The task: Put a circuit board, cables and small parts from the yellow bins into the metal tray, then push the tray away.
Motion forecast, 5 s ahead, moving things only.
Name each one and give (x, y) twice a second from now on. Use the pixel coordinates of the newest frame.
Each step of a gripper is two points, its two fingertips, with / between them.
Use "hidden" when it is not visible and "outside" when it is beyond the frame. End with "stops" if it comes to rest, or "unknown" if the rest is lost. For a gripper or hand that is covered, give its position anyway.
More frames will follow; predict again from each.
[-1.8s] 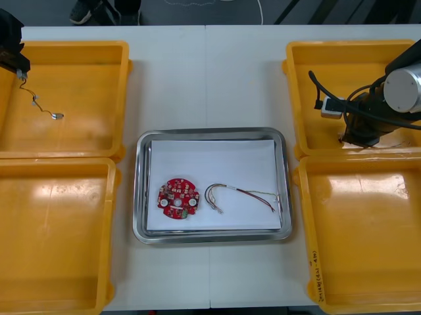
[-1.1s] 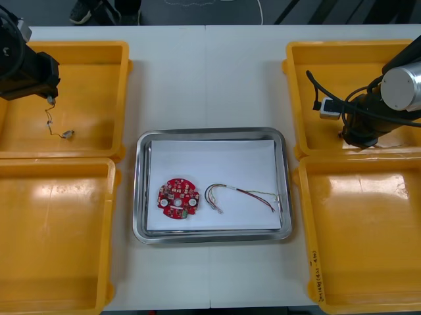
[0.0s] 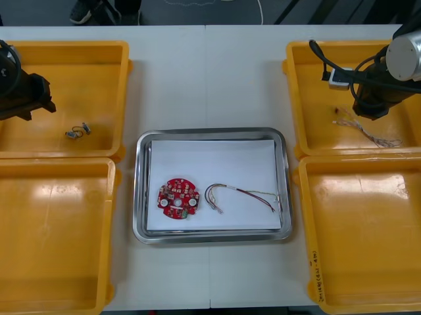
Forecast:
small silver motor with wires: (73, 135) (73, 135) (73, 135) (73, 135) (73, 135) (69, 135) (60, 127) (53, 113) (50, 101) (73, 109) (112, 118)
robot's left gripper: (57, 110)/(36, 117) (67, 115)/(47, 122) (77, 126)/(58, 134) (81, 133)/(62, 140) (82, 137)/(63, 144) (74, 140)/(70, 141) (70, 127)/(65, 129) (54, 110)/(49, 112) (57, 89)/(52, 90) (91, 114)/(86, 115) (124, 117)/(119, 118)
robot's right gripper: (355, 105)/(355, 105) (353, 92)/(354, 89) (342, 112)/(349, 95) (356, 116)/(364, 101) (362, 124)/(370, 108) (361, 134)/(369, 118) (363, 141)/(371, 126) (362, 142)/(371, 128) (357, 143)/(366, 129) (358, 137)/(359, 135) (357, 136)/(358, 136)

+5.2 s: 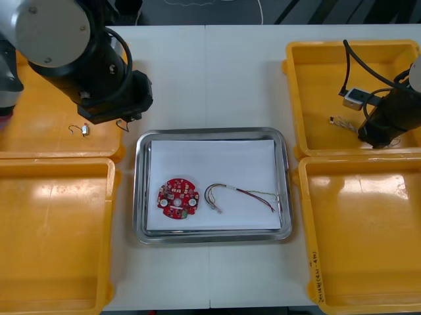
small silver motor with wires: (128, 119) (149, 137) (160, 149) (166, 157) (168, 159) stops
twisted grey-white cable: (365, 132) (359, 121) (351, 111) (341, 105) (326, 110) (316, 111) (308, 112) (283, 121) (256, 138) (245, 150) (239, 158)
robot's left gripper: (139, 118)/(134, 119) (156, 140)/(152, 141) (172, 149)/(167, 150) (172, 158)/(167, 158) (180, 157)/(159, 159) (167, 141)/(145, 143) (131, 102)/(108, 108) (88, 98)/(63, 104) (65, 103)/(40, 108) (67, 106)/(44, 110) (76, 113)/(54, 118)
robot's right gripper: (358, 139)/(358, 138) (358, 127)/(358, 126) (349, 109)/(349, 109) (340, 107)/(340, 107) (323, 111)/(324, 111) (312, 110)/(313, 110) (308, 111)/(308, 111) (279, 119)/(280, 119) (251, 136)/(251, 135) (237, 148)/(237, 147) (235, 158)/(235, 157)

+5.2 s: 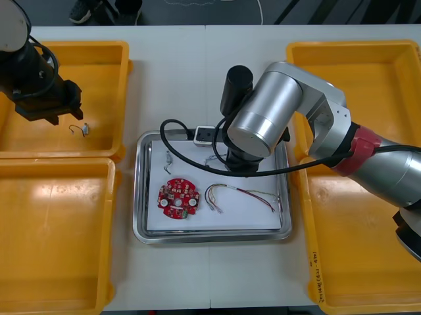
small silver motor with wires: (83, 129) (83, 129) (83, 129) (84, 129) (84, 129) (77, 118) (77, 109) (80, 100) (111, 108) (153, 120) (176, 136)
robot's left gripper: (83, 118)/(62, 122) (93, 124)/(73, 127) (99, 126)/(80, 130) (98, 128)/(87, 130) (94, 127)/(90, 128) (88, 116)/(84, 117) (81, 104)/(76, 105) (90, 98)/(85, 99) (117, 106)/(112, 108) (159, 118)/(154, 119) (182, 135)/(177, 136)
robot's right gripper: (235, 158)/(236, 158) (234, 164)/(235, 161) (234, 173)/(236, 154) (245, 160)/(249, 140) (283, 134)/(291, 114) (297, 128)/(311, 112) (327, 143)/(345, 132) (338, 165)/(359, 160) (346, 181)/(368, 180) (353, 180)/(377, 179) (354, 180)/(377, 179)

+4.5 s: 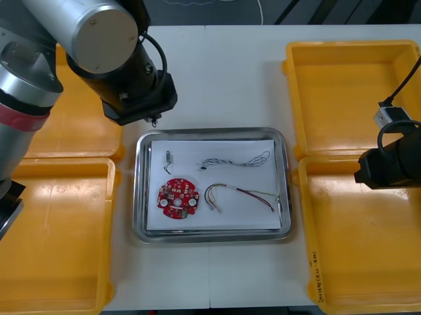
small silver motor with wires: (153, 120) (176, 136) (184, 147) (183, 154) (182, 161) stops
robot's left gripper: (159, 118)/(154, 119) (182, 135)/(177, 136) (195, 146)/(190, 147) (189, 156)/(185, 157) (188, 159)/(184, 160) (198, 155)/(179, 157) (195, 135)/(173, 139) (155, 112)/(131, 118) (106, 111)/(81, 114) (54, 131)/(29, 134) (39, 158)/(14, 159)
robot's right gripper: (353, 180)/(377, 179) (354, 180)/(377, 179) (354, 181)/(378, 180) (354, 181)/(378, 181) (354, 182)/(377, 181) (354, 182)/(377, 181) (354, 182)/(377, 182) (353, 183)/(377, 182) (352, 184)/(375, 183) (349, 186)/(372, 185) (330, 201)/(349, 189)

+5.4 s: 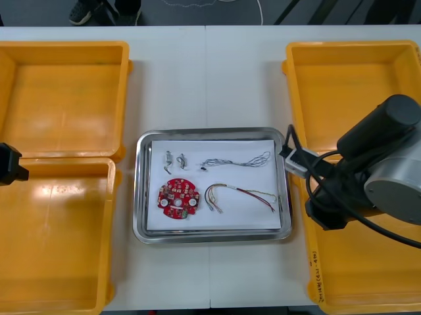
twisted grey-white cable: (236, 161) (236, 161) (236, 161) (236, 161) (236, 161) (236, 161) (236, 161) (236, 161) (236, 161) (234, 157) (232, 151)
metal tray lined with white paper: (212, 185) (212, 185) (212, 185) (212, 185) (212, 185) (212, 185) (212, 185) (212, 185) (212, 185) (211, 180) (209, 174)
round red circuit board: (178, 198) (178, 198) (178, 198) (178, 198) (178, 198) (178, 198) (178, 198) (178, 198) (178, 198) (177, 194) (176, 189)
robot's left gripper: (29, 176)/(3, 179) (24, 187)/outside stops
robot's right gripper: (308, 214)/(321, 195) (278, 218)/(287, 196) (252, 223)/(258, 200) (237, 232)/(239, 207) (220, 234)/(221, 210) (215, 243)/(213, 219) (214, 250)/(211, 226) (209, 251)/(207, 228) (210, 252)/(206, 230) (208, 243)/(207, 235) (208, 235)/(207, 227)

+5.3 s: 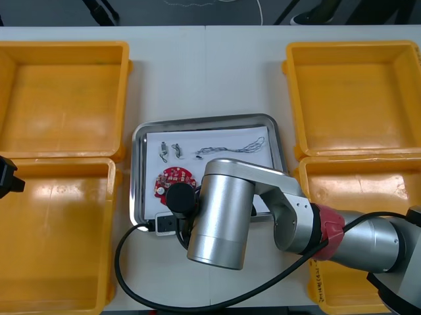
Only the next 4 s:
small silver motor with wires: (164, 150) (165, 143) (168, 133) (168, 120) (166, 110) (166, 98) (167, 89) hidden hidden
small silver motor with wires: (178, 151) (178, 143) (181, 133) (181, 121) (179, 110) (178, 98) (179, 89) hidden hidden
twisted grey-white cable: (231, 148) (231, 141) (234, 133) (233, 122) (229, 110) (228, 98) (228, 90) (228, 79) hidden
metal tray lined with white paper: (209, 171) (209, 162) (211, 153) (211, 140) (209, 129) (208, 116) (208, 107) (208, 95) (208, 86)
round red circuit board: (175, 186) (176, 177) (178, 167) (178, 154) (176, 142) (176, 129) (177, 120) (177, 108) (177, 98)
robot's right gripper: (207, 227)/(207, 220) (208, 218)/(207, 211) (209, 206)/(208, 200) (207, 193)/(207, 187) (205, 180)/(205, 174) (204, 167)/(204, 161) (205, 156)/(205, 151) (206, 141)/(206, 136) (203, 131)/(203, 126)

